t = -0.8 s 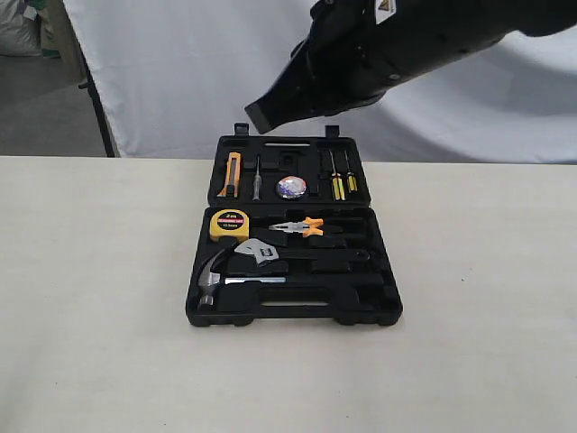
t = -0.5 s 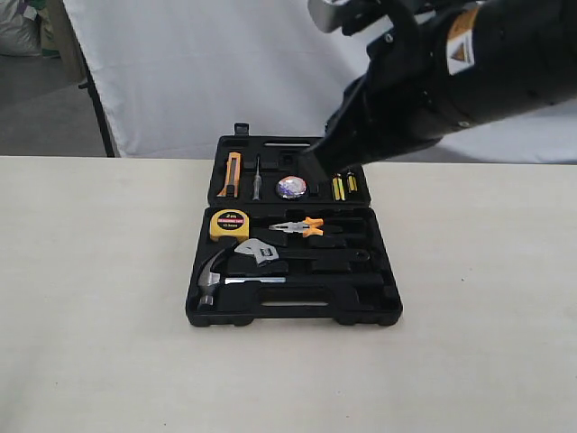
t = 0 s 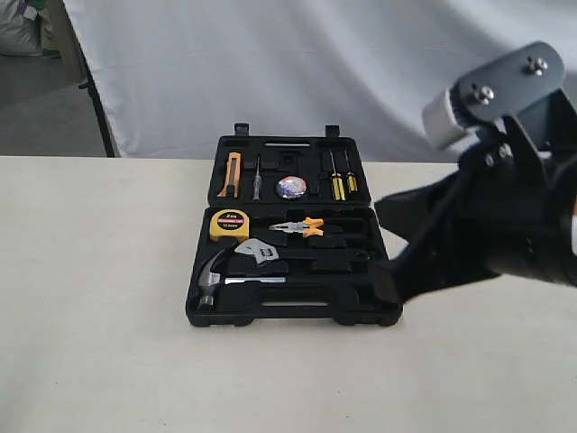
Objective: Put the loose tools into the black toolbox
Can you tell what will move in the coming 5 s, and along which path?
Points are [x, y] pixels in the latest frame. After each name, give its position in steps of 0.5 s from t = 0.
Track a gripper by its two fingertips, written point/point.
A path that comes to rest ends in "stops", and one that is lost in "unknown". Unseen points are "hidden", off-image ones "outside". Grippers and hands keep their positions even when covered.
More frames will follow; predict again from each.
robot's right gripper: [391, 207]/[391, 207] [420, 264]/[420, 264] [462, 378]/[462, 378] [529, 366]/[529, 366] outside outside stops

